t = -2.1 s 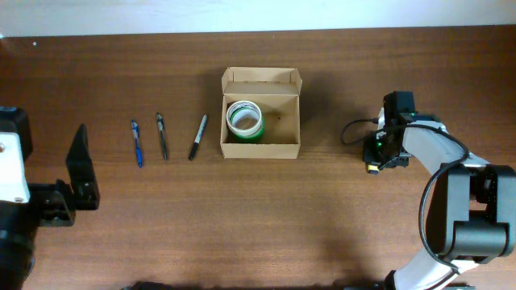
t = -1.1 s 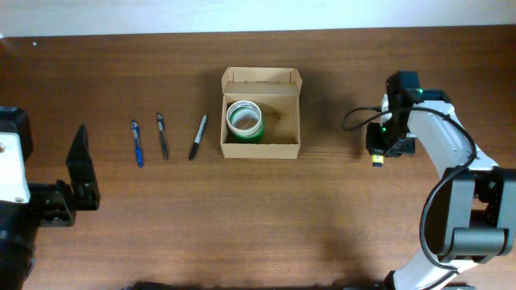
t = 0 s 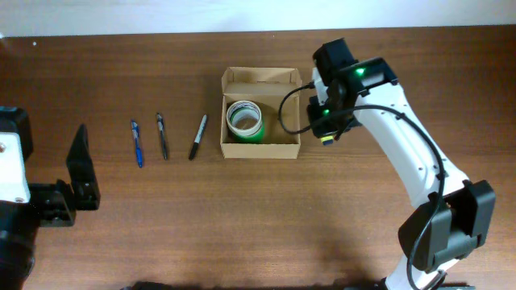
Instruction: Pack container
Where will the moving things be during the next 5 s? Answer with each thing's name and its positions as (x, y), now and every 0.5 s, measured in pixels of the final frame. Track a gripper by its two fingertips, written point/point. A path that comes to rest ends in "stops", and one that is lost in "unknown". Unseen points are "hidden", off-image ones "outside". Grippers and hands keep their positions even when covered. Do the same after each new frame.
yellow highlighter: (323, 128) (309, 123) (294, 118) (285, 116) (285, 117) (286, 117) (288, 121) (291, 124) (295, 128) (298, 130) (300, 130)
open cardboard box: (260, 114) (260, 114) (260, 114) (260, 114) (260, 114) (260, 114) (262, 114) (266, 115) (271, 117) stops
green and white tape roll: (245, 122) (245, 122) (245, 122) (245, 122) (245, 122) (245, 122) (247, 123) (253, 125) (259, 128) (262, 130) (263, 130)
robot's left gripper: outside/(85, 126) outside/(85, 127) outside/(86, 128) outside/(86, 129) outside/(87, 130) outside/(87, 130) outside/(87, 130) outside/(87, 131) outside/(88, 134) outside/(88, 134) (17, 121)/(104, 128)
robot's right gripper: (323, 130)/(325, 129) (307, 137)/(309, 136) (286, 133)/(288, 132) (292, 120)/(294, 119) (284, 114)/(286, 114) (285, 117)/(287, 117) (279, 124)/(280, 123) (283, 129)/(284, 129) (282, 129)/(308, 126) (276, 131)/(308, 126) (253, 123)/(289, 111)

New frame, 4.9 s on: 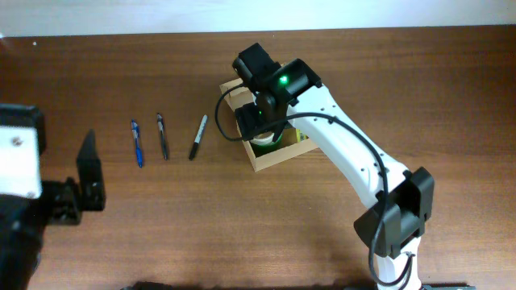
yellow highlighter: (300, 130) (300, 129) (300, 129) (300, 129) (300, 128) (301, 127) (299, 124) (298, 123) (290, 125) (282, 128) (277, 129)
open cardboard box: (273, 118) (273, 118) (273, 118) (273, 118) (273, 118) (273, 118) (272, 114) (271, 112) (264, 112) (256, 114) (252, 115)
robot's left gripper: (1, 126)/(94, 131) (122, 100)/(169, 111) (198, 123)/(221, 125) (239, 129)/(262, 126) (284, 144)/(289, 144) (282, 144)/(288, 145) (277, 138)/(282, 139) (274, 138)/(280, 139) (262, 142)/(268, 143) (251, 146)/(257, 147) (238, 144)/(249, 147)
robot's right gripper: (249, 130)/(283, 120) (275, 101)/(322, 81) (283, 96)/(331, 77) (282, 96)/(330, 79) (283, 96)/(331, 78) (322, 75)/(374, 65) (427, 56)/(486, 65) (420, 61)/(477, 68) stops

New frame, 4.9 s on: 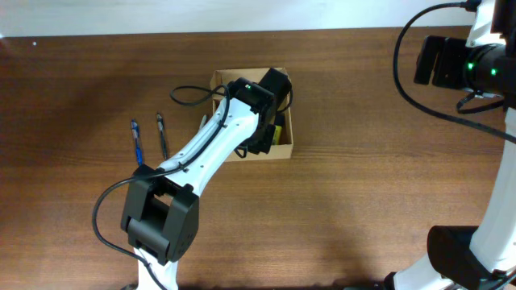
blue pen: (137, 143) (137, 143) (137, 143) (137, 143) (137, 143) (137, 143) (137, 143) (138, 143) (137, 143) (137, 143) (134, 110)
robot's left gripper: (242, 145)/(249, 147) (230, 123)/(254, 130) (121, 106)/(149, 99) (109, 126)/(133, 115) (126, 143)/(147, 133) (130, 144)/(148, 135) (131, 147)/(148, 140) (136, 149)/(148, 144) (137, 142)/(137, 142) (137, 142)/(138, 142) (130, 115)/(130, 114)
robot's right gripper: (420, 61)/(477, 68) (419, 66)/(476, 73) (453, 67)/(511, 80) (465, 64)/outside (469, 70)/outside (471, 70)/outside (472, 71)/outside (477, 73)/outside (472, 85)/outside (478, 88)/outside (478, 88)/outside

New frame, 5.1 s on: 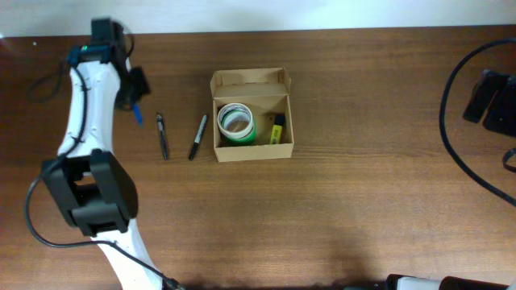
blue pen: (133, 102) (190, 79) hidden (263, 123) (263, 136) (261, 141) (253, 146) stops
robot's left gripper: (134, 96)/(134, 96) (233, 75)/(234, 75) (279, 107)/(279, 108) (265, 127)/(265, 127) (264, 140)/(264, 140) (259, 145)/(259, 145) (254, 132)/(258, 149) (225, 52)/(240, 70) (158, 95)/(175, 92) (164, 119)/(178, 114) (157, 119)/(171, 113)
robot's right gripper: (478, 88)/outside (478, 89)/outside (484, 93)/outside (484, 93)/outside (485, 94)/outside (486, 95)/outside stops

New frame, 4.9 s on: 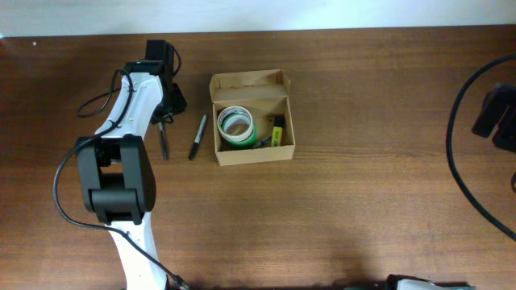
dark gray pen: (162, 136) (164, 136) (166, 135) (169, 134) (170, 133) (161, 110) (205, 100) hidden hidden (263, 144) (263, 145)
robot's left gripper: (158, 117)/(172, 111) (161, 134)/(173, 126) (161, 134)/(174, 127) (167, 132)/(168, 132) (167, 131)/(168, 131) (164, 111)/(164, 111) (202, 86)/(203, 86) (255, 111)/(255, 111) (265, 139)/(266, 141) (255, 119)/(263, 135) (224, 69)/(241, 79)

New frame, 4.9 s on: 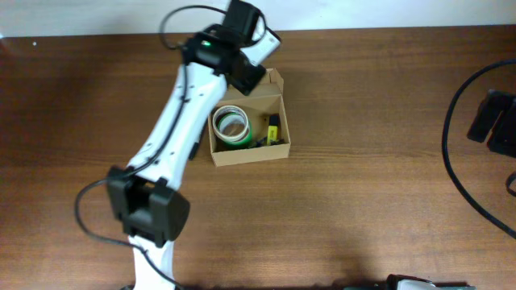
gray marker with black cap: (198, 137) (198, 137) (198, 137) (197, 137) (197, 136) (196, 136) (196, 136) (188, 133) (174, 127) hidden (223, 139)
robot's left gripper: (236, 66)/(252, 78) (173, 103)/(191, 107) (173, 138)/(189, 140) (178, 146)/(194, 148) (179, 145)/(195, 146) (185, 139)/(199, 141) (188, 139)/(200, 142) (193, 140)/(194, 140) (193, 141)/(193, 141) (164, 97)/(165, 98) (216, 111)/(217, 112)

